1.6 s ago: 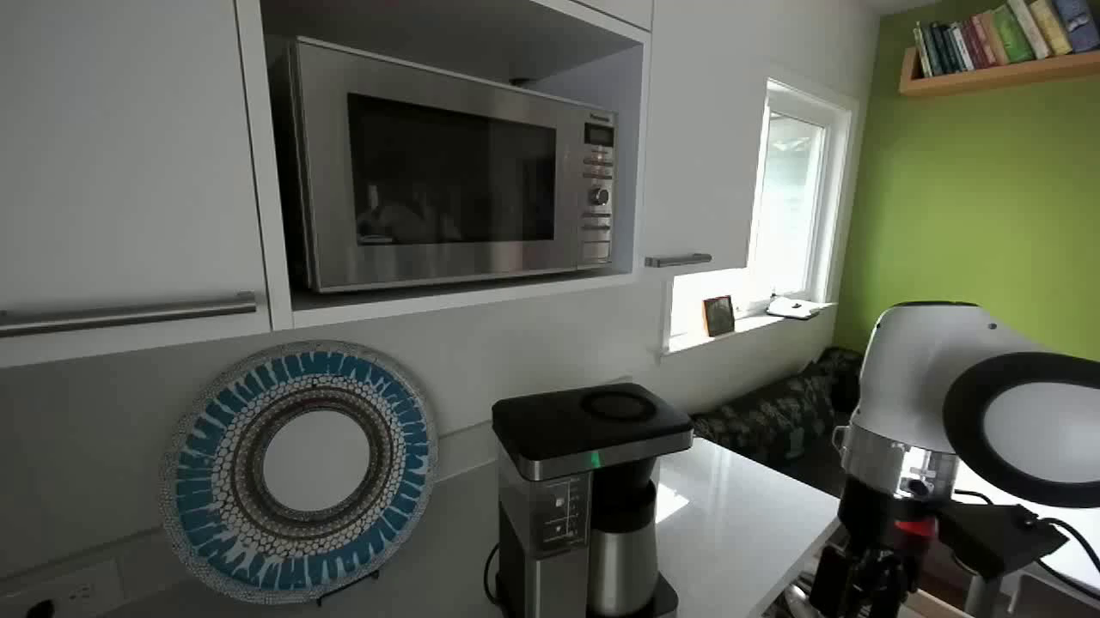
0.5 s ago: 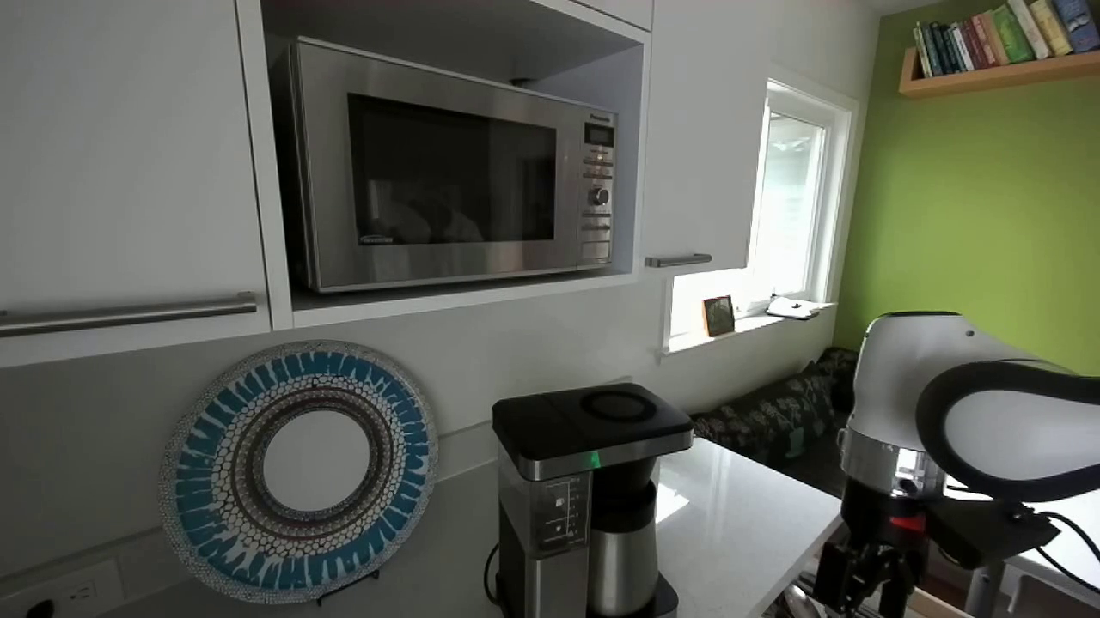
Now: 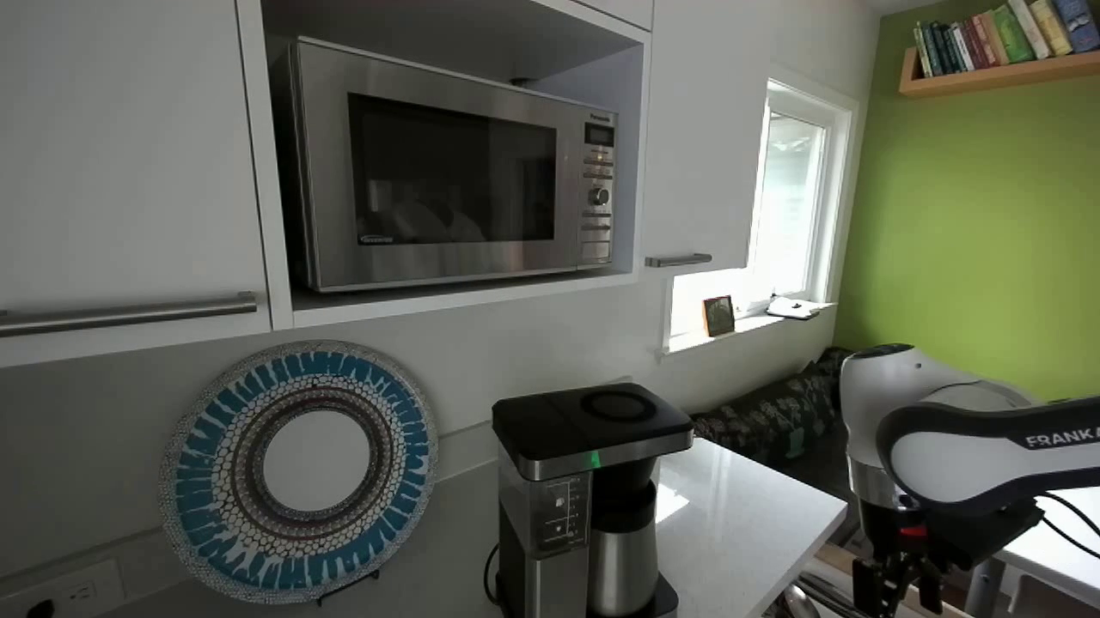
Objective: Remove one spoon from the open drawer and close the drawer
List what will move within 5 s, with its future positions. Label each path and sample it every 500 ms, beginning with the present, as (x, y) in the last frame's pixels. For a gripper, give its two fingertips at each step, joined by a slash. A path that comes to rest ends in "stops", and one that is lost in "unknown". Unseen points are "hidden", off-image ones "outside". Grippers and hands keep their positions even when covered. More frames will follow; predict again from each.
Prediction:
gripper: (930, 610)/outside (895, 612)/outside (891, 609)/outside (858, 591)/outside outside outside outside outside outside outside outside

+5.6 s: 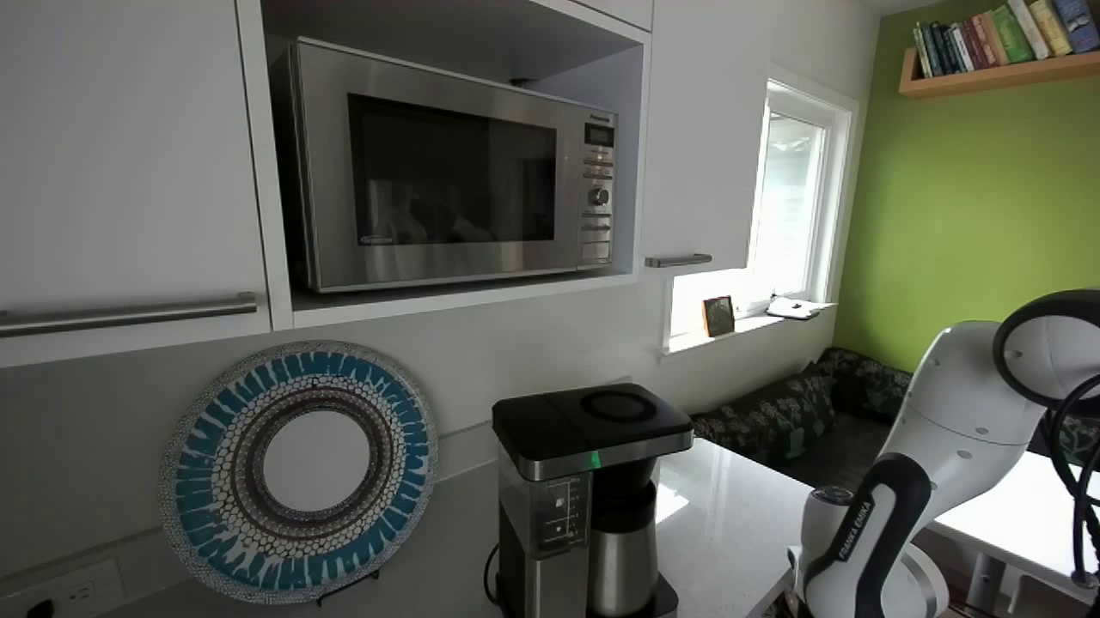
metal spoon: hidden hidden hidden (841, 616) (850, 605) (846, 552) (799, 513) (751, 509) (724, 523) (716, 533) (715, 539)
gripper: outside outside outside outside outside (858, 557)/(855, 558) (801, 508)/(799, 510) (746, 504)/(744, 507) (719, 521)/(718, 523) (714, 530)/(712, 532) (714, 535)/(712, 537)

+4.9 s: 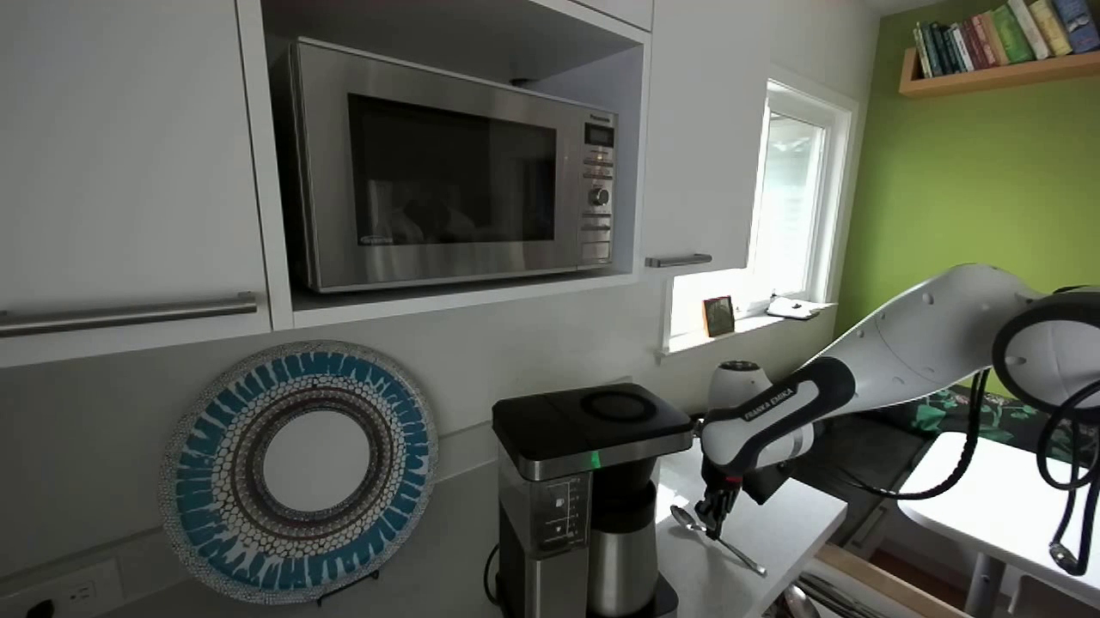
wooden cutlery drawer: (847, 603) (847, 603) (847, 603) (847, 603) (847, 603) (847, 603) (846, 602) (841, 600) (831, 597) (821, 594) (812, 590)
gripper: (714, 534)/(712, 536) (721, 530)/(711, 539) (771, 532)/(747, 548) (880, 576)/(843, 585) outside outside outside outside outside outside/(862, 610) (873, 608)/(834, 593)

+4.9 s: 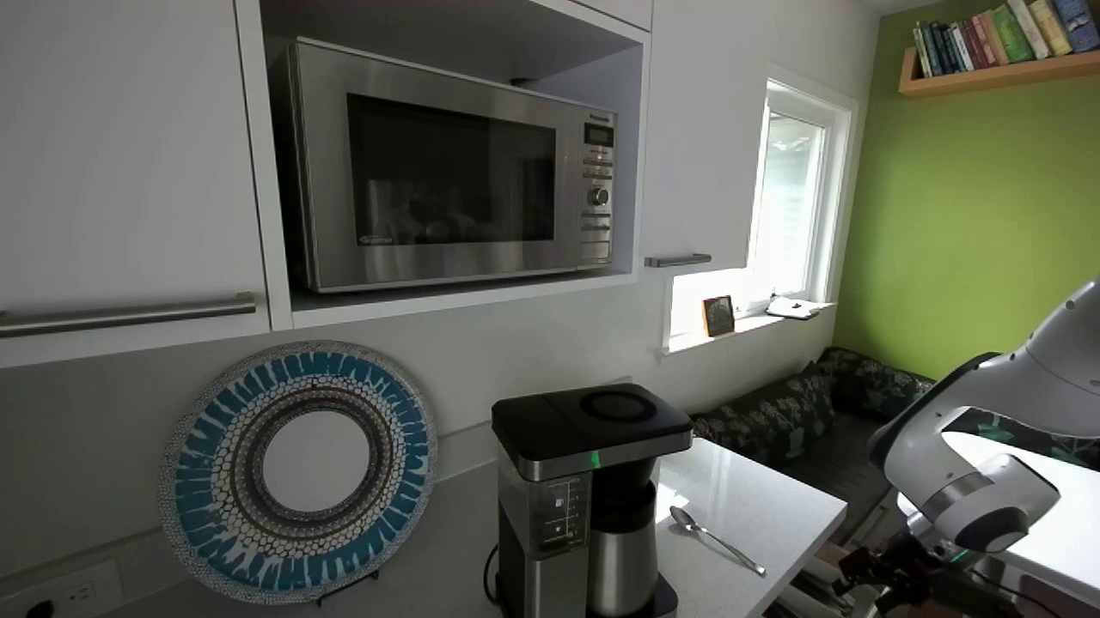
wooden cutlery drawer: (813, 591) (808, 589) (808, 589) (808, 589) (808, 589) (802, 587) (789, 584) (780, 581) (774, 578) stops
gripper: (878, 609)/(838, 595) (860, 609)/(823, 597) (887, 603)/(849, 597) outside outside outside (845, 612)/(814, 611) (834, 614)/(804, 613) (820, 604)/(792, 604) (811, 596)/(784, 597) (827, 582)/(802, 588)

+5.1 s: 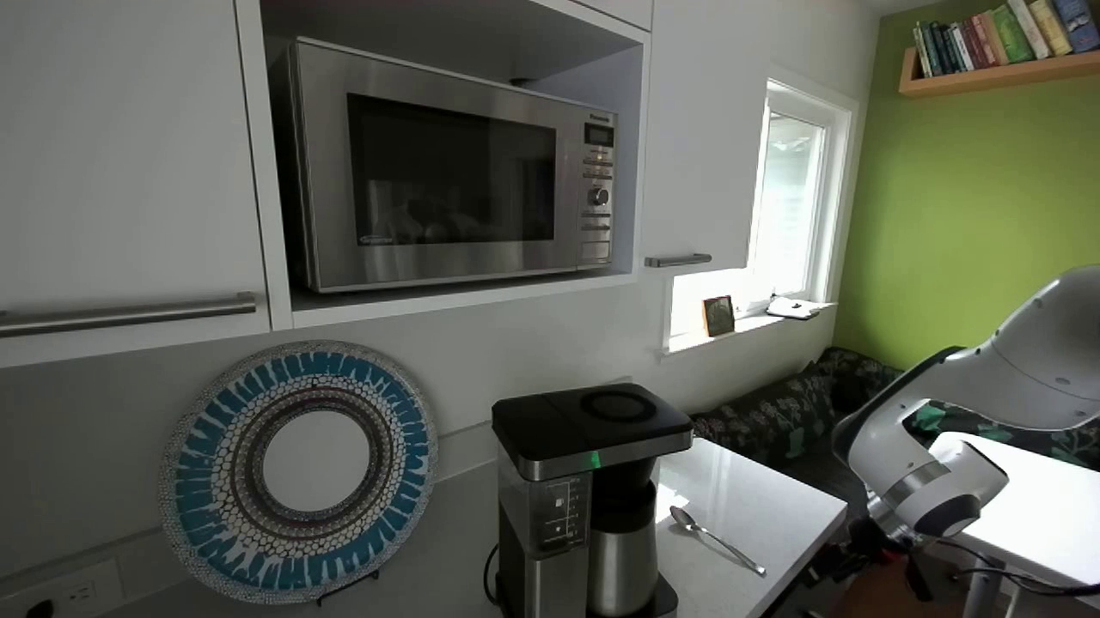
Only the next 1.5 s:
gripper: (831, 580)/(807, 586) (873, 574)/(848, 585) (909, 538)/(885, 556) (933, 494)/(913, 512)

